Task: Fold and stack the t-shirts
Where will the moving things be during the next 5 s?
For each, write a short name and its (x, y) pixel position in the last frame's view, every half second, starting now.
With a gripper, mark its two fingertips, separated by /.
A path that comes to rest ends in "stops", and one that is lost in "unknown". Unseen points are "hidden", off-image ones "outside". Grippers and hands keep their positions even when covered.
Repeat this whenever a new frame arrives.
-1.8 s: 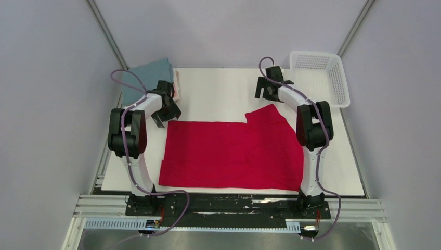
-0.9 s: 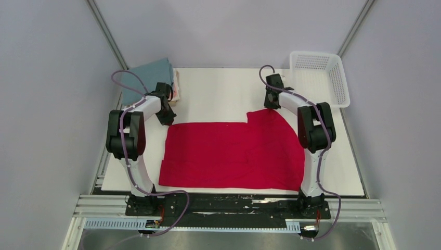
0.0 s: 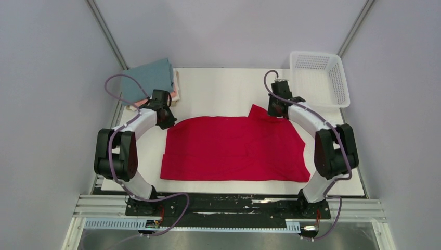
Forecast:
red t-shirt: (238, 148) (236, 153) (234, 157) (234, 157) (234, 157) (234, 157) (232, 150) (225, 132) (226, 127) stops
robot's left gripper: (172, 125)/(172, 125) (170, 132)/(170, 132) (168, 135)/(168, 135) (155, 133)/(171, 122) (176, 136)/(191, 127) (179, 133)/(194, 125) (192, 144)/(207, 137) (201, 158)/(216, 149) (209, 152)/(225, 144) (187, 171)/(204, 166) (194, 173)/(204, 170)
robot's right gripper: (272, 113)/(272, 113) (280, 130)/(281, 130) (280, 150)/(283, 151) (263, 154)/(283, 159) (244, 147)/(264, 147) (244, 163)/(262, 164) (258, 148)/(275, 157) (237, 94)/(252, 97) (236, 91)/(251, 91) (238, 159)/(257, 158) (243, 180)/(254, 181)

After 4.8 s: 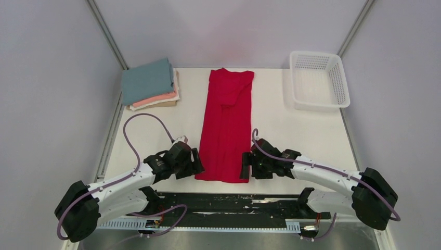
red t-shirt: (227, 126) (227, 129) (227, 131) (228, 118) (229, 111) (229, 109) stops
robot's left gripper: (191, 174)/(205, 170) (200, 173)/(200, 173) (203, 173)/(203, 173) (208, 135)/(208, 135) (209, 114)/(209, 114) (206, 110)/(209, 109) (192, 109)/(208, 103) (180, 149)/(195, 141) (184, 144)/(198, 135) (197, 139)/(205, 135) (206, 135)/(206, 135)
robot's right gripper: (241, 177)/(256, 177) (246, 180)/(247, 180) (246, 182)/(246, 182) (249, 140)/(250, 140) (251, 117)/(251, 118) (251, 112)/(253, 113) (238, 112)/(254, 114) (219, 113)/(235, 112) (231, 101)/(249, 100) (245, 134)/(260, 140) (244, 136)/(249, 138)

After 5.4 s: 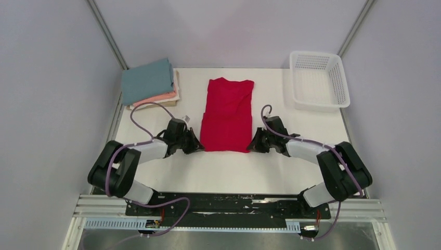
red t-shirt: (228, 115) (229, 133) (229, 131) (229, 126) (229, 124) (229, 119) (229, 119) (230, 121) (231, 128) (230, 152) (232, 153)
robot's left gripper: (204, 148)/(204, 148) (202, 174)/(202, 174) (203, 146)/(203, 146) (202, 117)/(202, 117) (205, 105)/(205, 105) (205, 98)/(213, 95) (207, 95)/(220, 90) (210, 100)/(223, 95) (206, 115)/(219, 109) (202, 134)/(217, 129) (195, 145)/(211, 141)
robot's right gripper: (247, 148)/(247, 148) (249, 175)/(250, 175) (253, 144)/(254, 144) (256, 122)/(256, 122) (256, 112)/(256, 112) (252, 100)/(260, 105) (239, 97)/(251, 102) (238, 95)/(249, 102) (237, 107)/(249, 114) (240, 126)/(256, 131) (274, 124)/(289, 134)

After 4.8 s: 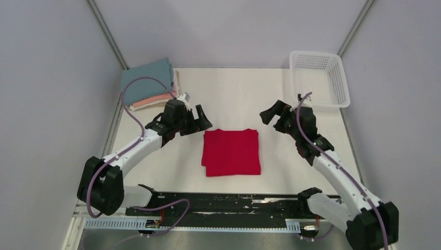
red t-shirt: (232, 153) (232, 153) (233, 152) (228, 142) (205, 113) (185, 81) (177, 65) (169, 58) (159, 63) (153, 72) (151, 75)
robot's left gripper: (196, 130)/(212, 126) (198, 150)/(214, 146) (216, 146)/(220, 146) (212, 134)/(212, 134) (193, 92)/(193, 92) (179, 70)/(179, 70) (171, 52)/(171, 52) (164, 42)/(164, 42) (145, 46)/(145, 46) (135, 61)/(135, 61) (131, 65)/(131, 65)
robot's right gripper: (262, 113)/(278, 120) (281, 127)/(296, 137) (279, 131)/(295, 141) (282, 131)/(299, 141) (284, 132)/(301, 141) (286, 132)/(304, 142) (286, 132)/(305, 142) stops

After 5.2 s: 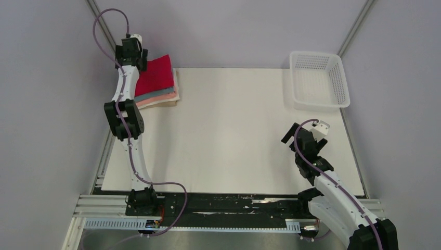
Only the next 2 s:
robot's left gripper: (120, 65)/(138, 66) (135, 65)/(153, 62) (165, 77)/(180, 73) (171, 84)/(186, 79) (177, 104)/(196, 101)

